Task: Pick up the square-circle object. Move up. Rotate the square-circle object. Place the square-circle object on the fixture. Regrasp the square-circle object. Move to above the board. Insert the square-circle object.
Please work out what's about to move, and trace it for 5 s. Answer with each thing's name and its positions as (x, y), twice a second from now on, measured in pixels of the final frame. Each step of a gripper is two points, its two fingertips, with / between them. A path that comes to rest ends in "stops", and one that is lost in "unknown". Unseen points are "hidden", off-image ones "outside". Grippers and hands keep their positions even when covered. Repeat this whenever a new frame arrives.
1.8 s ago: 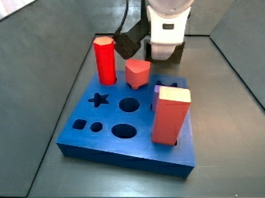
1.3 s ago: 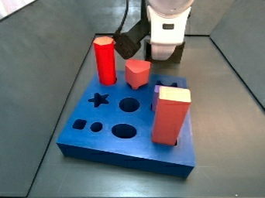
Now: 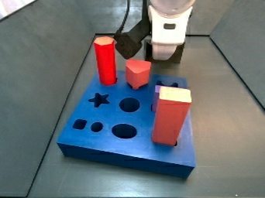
grey-blue two-pronged square-circle peg: hidden hidden hidden hidden (146, 9) (139, 5) (130, 1) (130, 3) (126, 5) (124, 7) (121, 8)
gripper: (157, 48)/(158, 21) (158, 48)/(159, 21) (158, 48)/(159, 21) (155, 33)/(155, 20) (142, 13)/(142, 1) outside outside outside outside outside outside

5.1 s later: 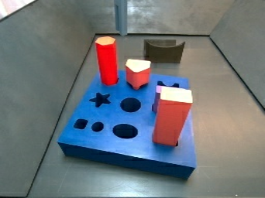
grey-blue two-pronged square-circle peg: (121, 8) (119, 8) (116, 11) (115, 20) (116, 29) (117, 37) (117, 41) stops
gripper: outside outside outside (110, 4)/(123, 4) (112, 24)/(124, 24) (112, 25)/(124, 25) (112, 25)/(124, 25) (104, 14)/(132, 14) (102, 4)/(131, 2) (103, 6)/(129, 2) (106, 7)/(126, 1)

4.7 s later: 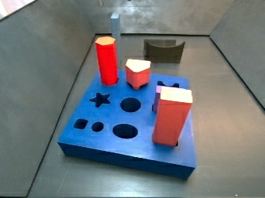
grey-blue two-pronged square-circle peg: (117, 41) (117, 41) (117, 41) (117, 41) (117, 41) (117, 41) (117, 41) (117, 41) (117, 40) (116, 37) (116, 32)
gripper: (104, 6)/(128, 1) (107, 7)/(124, 0) (111, 8)/(120, 0) (117, 8)/outside (122, 8)/(111, 0) (127, 7)/(107, 1) (129, 6)/(104, 2) (131, 4)/(102, 4) (130, 14)/(102, 13) (125, 29)/(109, 29) (123, 17)/(110, 18)

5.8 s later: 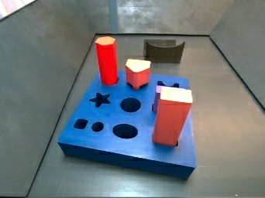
grey-blue two-pronged square-circle peg: (113, 7) (111, 2) (112, 3) (113, 4) (111, 13) (106, 27) (102, 41) (94, 54) (87, 68) (79, 82) (76, 86)
gripper: outside outside outside outside outside outside (122, 27)/(113, 21) (112, 49)/(110, 41) (98, 58)/(101, 47) (90, 79)/(99, 65) (85, 86)/(94, 72)

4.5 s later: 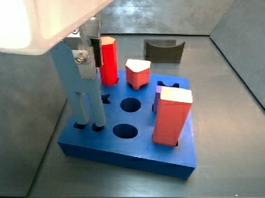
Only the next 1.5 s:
grey-blue two-pronged square-circle peg: (79, 82) (76, 86) (76, 88) (75, 96)
gripper: (90, 79)/(99, 65) (85, 86)/(94, 72) (88, 85)/(97, 71) (83, 92)/(92, 76)

